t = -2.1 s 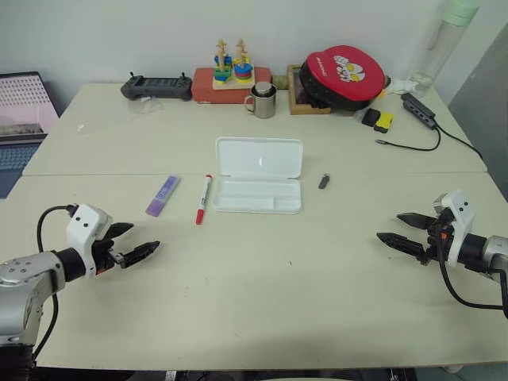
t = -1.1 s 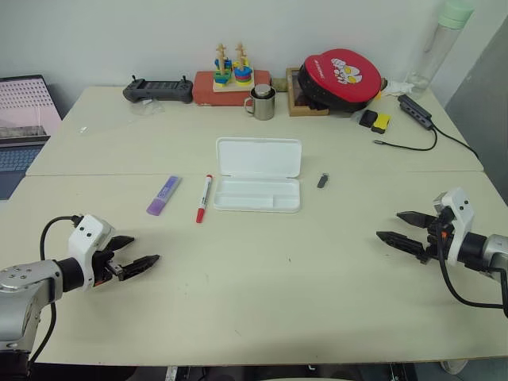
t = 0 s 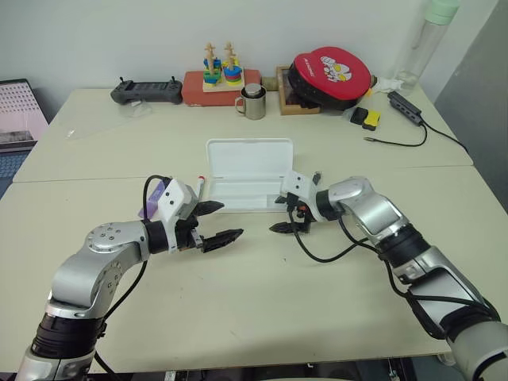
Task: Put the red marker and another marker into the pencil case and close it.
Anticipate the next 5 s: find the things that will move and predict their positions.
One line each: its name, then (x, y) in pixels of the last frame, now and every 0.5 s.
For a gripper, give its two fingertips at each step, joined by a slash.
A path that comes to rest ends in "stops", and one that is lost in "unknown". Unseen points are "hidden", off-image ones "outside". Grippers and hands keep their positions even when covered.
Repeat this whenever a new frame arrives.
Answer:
white plastic pencil case: (249, 175) (249, 175) (256, 187) (252, 214) stops
red and white marker: (195, 201) (195, 201) (195, 201) (195, 201) (195, 201) (195, 201) (192, 200) (187, 189) (171, 131) (214, 165) (237, 205)
left gripper: (225, 205)/(244, 230) (227, 199)/(246, 225) (213, 209)/(233, 233) (175, 208)/(200, 221) (152, 211)/(182, 218) (174, 208)/(201, 217) (175, 207)/(195, 213) (181, 197)/(187, 199) (164, 144)/(172, 147) (203, 163)/(210, 176) (226, 187)/(232, 209)
right gripper: (275, 202)/(269, 229) (268, 206)/(267, 213) (273, 221)/(271, 229) (269, 248)/(271, 262) (268, 203)/(264, 240) (268, 182)/(260, 218) (267, 164)/(256, 201) (263, 150)/(252, 188) (271, 152)/(264, 194) (281, 165)/(275, 205) (286, 171)/(279, 211)

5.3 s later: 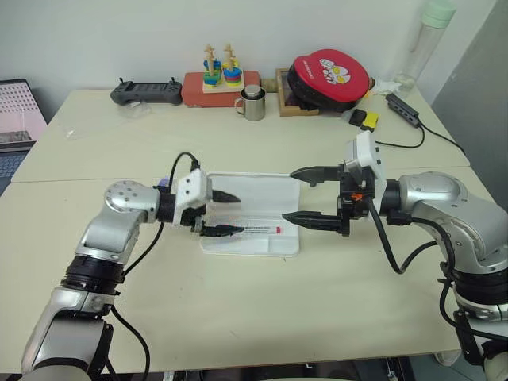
purple highlighter marker: (156, 198) (156, 198) (156, 198) (157, 197) (201, 170) (241, 205) (237, 226) (232, 245) stops
left gripper: (240, 201)/(245, 229) (156, 167)/(184, 174) (148, 192)/(178, 195) (152, 199)/(170, 202) (194, 170)/(206, 179) (236, 199)/(241, 216) (235, 220)/(236, 236) (238, 218)/(239, 238) (246, 191)/(255, 214) (255, 164)/(270, 191) (260, 150)/(278, 179)
right gripper: (289, 175)/(282, 215) (273, 152)/(263, 191) (264, 149)/(252, 187) (262, 149)/(251, 189) (276, 144)/(264, 184) (292, 152)/(280, 191) (295, 177)/(287, 217) (300, 187)/(291, 222) (310, 182)/(298, 204) (320, 177)/(304, 187) (321, 175)/(309, 180)

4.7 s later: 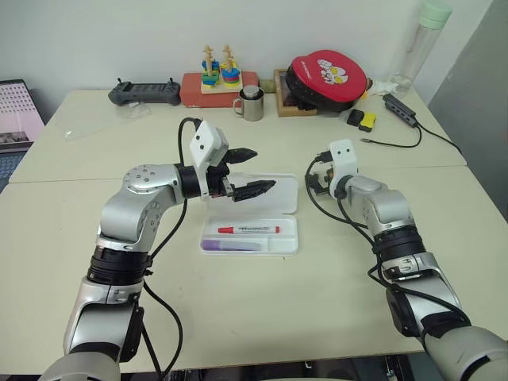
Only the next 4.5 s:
white plastic pencil case: (252, 214) (252, 214) (252, 214) (252, 214) (252, 214) (252, 214) (251, 215) (247, 224) (248, 234) (249, 234)
small black USB drive: (314, 179) (315, 179) (319, 176) (278, 236) (282, 241) (279, 245) (279, 245) (279, 245) hidden hidden
left gripper: (258, 153)/(276, 182) (261, 149)/(280, 178) (246, 174)/(259, 206) (238, 208)/(243, 246) (238, 208)/(244, 246) (227, 200)/(239, 233) (189, 175)/(214, 196) (187, 180)/(212, 204) (196, 200)/(216, 228) (172, 195)/(197, 214)
right gripper: (324, 175)/(306, 179) (319, 175)/(311, 180) (318, 172)/(314, 177) (273, 233)/(270, 240) (278, 231)/(274, 243) (278, 203)/(271, 226) (281, 148)/(271, 159) (264, 183)/(262, 187) (261, 222)/(259, 225) (302, 203)/(294, 213)

